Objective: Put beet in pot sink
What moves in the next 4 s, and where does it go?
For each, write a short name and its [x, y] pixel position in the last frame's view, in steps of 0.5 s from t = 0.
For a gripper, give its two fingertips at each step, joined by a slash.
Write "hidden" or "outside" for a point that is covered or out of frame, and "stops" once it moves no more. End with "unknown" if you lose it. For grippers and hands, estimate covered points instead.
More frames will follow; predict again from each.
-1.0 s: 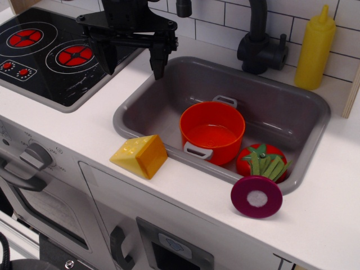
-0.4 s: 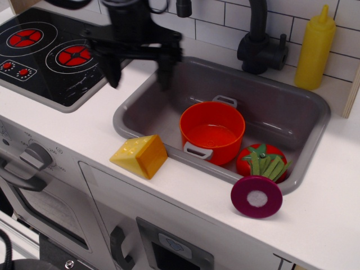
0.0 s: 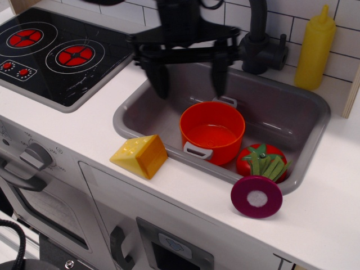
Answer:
purple toy beet with green leaves: [259, 188] [259, 188] [259, 188] [258, 188] [258, 188] [249, 141] [240, 93] [200, 90] [201, 103]
black robot gripper: [164, 98]/[220, 96] [197, 134]/[253, 133] [229, 169]/[286, 170] [238, 175]/[280, 176] [250, 178]/[269, 178] [242, 130]/[258, 129] [233, 82]/[246, 79] [195, 79]/[207, 78] [196, 92]/[207, 91]

